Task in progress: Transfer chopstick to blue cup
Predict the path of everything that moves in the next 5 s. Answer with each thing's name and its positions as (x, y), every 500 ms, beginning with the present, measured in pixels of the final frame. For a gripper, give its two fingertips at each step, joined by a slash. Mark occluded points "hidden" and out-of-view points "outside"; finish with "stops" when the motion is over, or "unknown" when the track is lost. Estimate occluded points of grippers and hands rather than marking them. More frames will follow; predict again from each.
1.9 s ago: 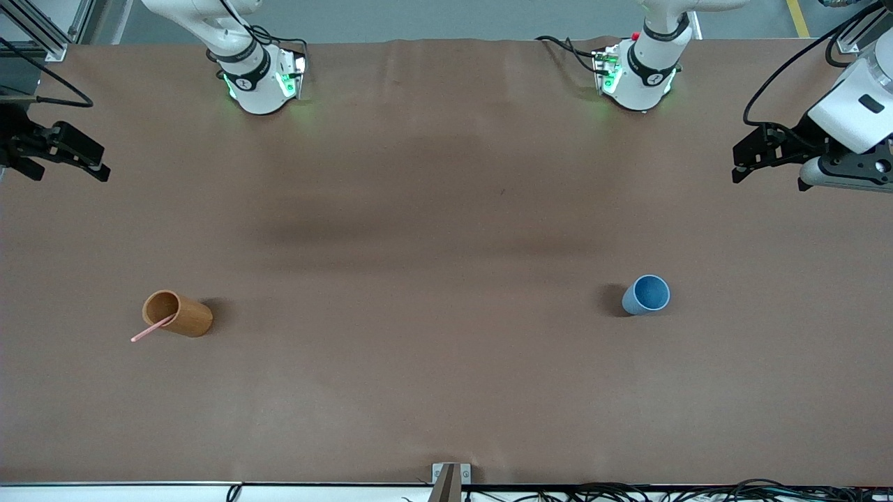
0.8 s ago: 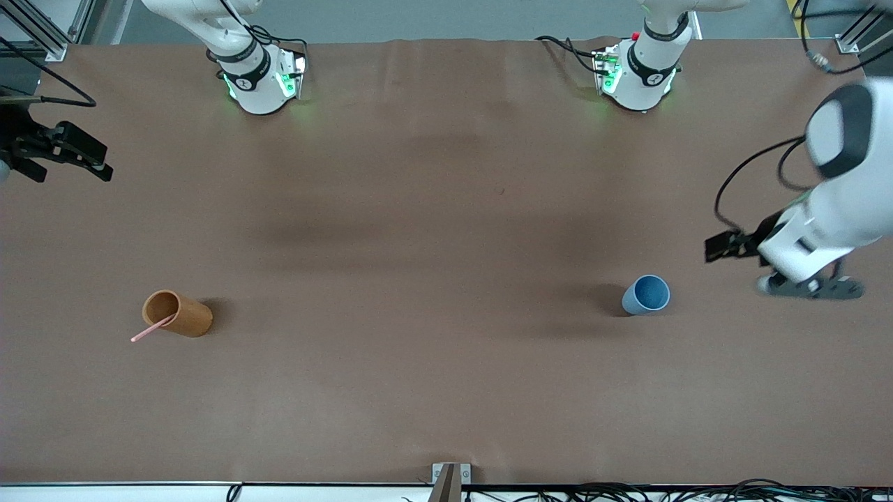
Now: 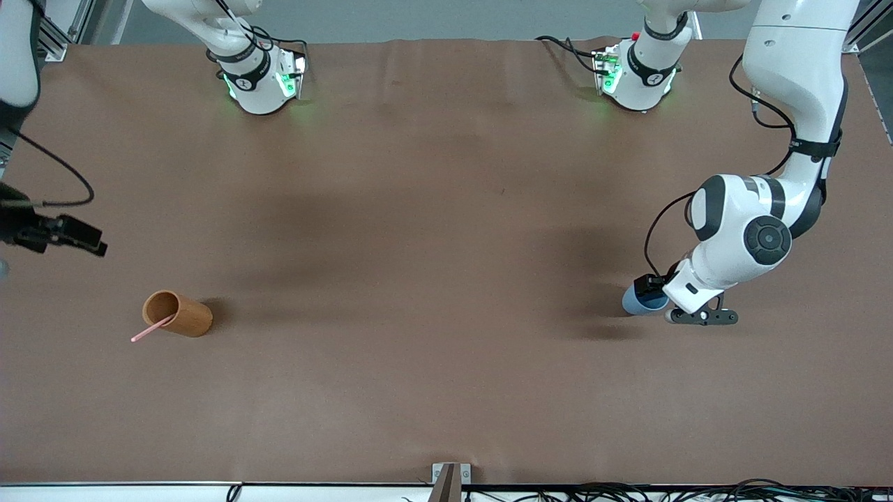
blue cup: (645, 296) (642, 296) (584, 290) (501, 278) (463, 276) stops
pink chopstick: (163, 322) (163, 322) (163, 322) (163, 322) (163, 322) (163, 322) (163, 322) (148, 313) (147, 287) (232, 255) (371, 244)
robot's left gripper: (641, 293)/(678, 294) (649, 293)/(662, 293) (619, 302)/(621, 302) (514, 272)/(516, 271) (476, 268)/(478, 268) (470, 271)/(472, 270) (459, 279)/(484, 268) (523, 289)/(565, 274) (639, 271)/(689, 269) (740, 211)/(800, 216) (741, 197)/(801, 203)
robot's right gripper: (47, 248)/(102, 251) (64, 319)/(113, 323) (94, 340)/(122, 342) (107, 340)/(128, 342) (120, 337)/(137, 338) (125, 335)/(138, 336) (127, 341)/(133, 341) (126, 338)/(130, 338) (73, 295)/(78, 295) (195, 264)/(200, 264) (341, 236)/(347, 237)

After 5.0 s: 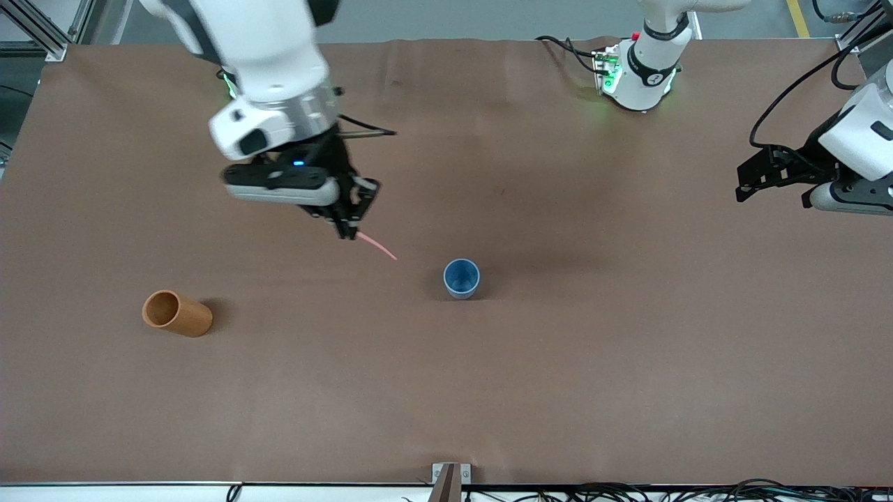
pink chopstick: (374, 244) (451, 261) (456, 262) (461, 263) (469, 262) stops
robot's right gripper: (344, 236)/(350, 237) (438, 246)/(444, 246) (457, 242)/(462, 242) (458, 251)/(463, 251) (455, 256)/(477, 254) (427, 266)/(476, 262) (347, 263)/(401, 265) (232, 252)/(286, 261) (115, 196)/(172, 206) (73, 179)/(131, 187) (55, 183)/(114, 188)

